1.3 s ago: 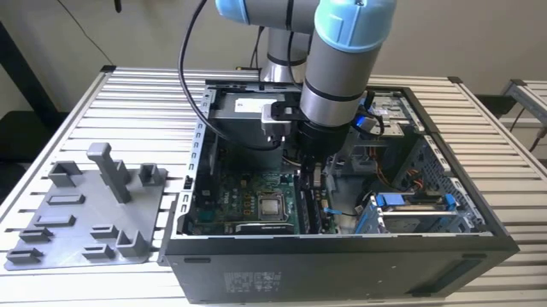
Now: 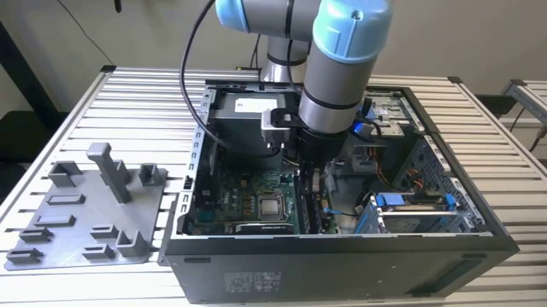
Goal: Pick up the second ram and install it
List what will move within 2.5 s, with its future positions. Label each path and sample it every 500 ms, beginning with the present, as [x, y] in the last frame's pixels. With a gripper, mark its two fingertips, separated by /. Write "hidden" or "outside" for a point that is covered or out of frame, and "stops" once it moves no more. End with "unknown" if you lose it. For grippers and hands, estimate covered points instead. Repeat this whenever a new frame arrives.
gripper: [304, 191]/[305, 191] [304, 193]/[304, 193] [305, 188]/[305, 188] [306, 181]/[306, 182] stops

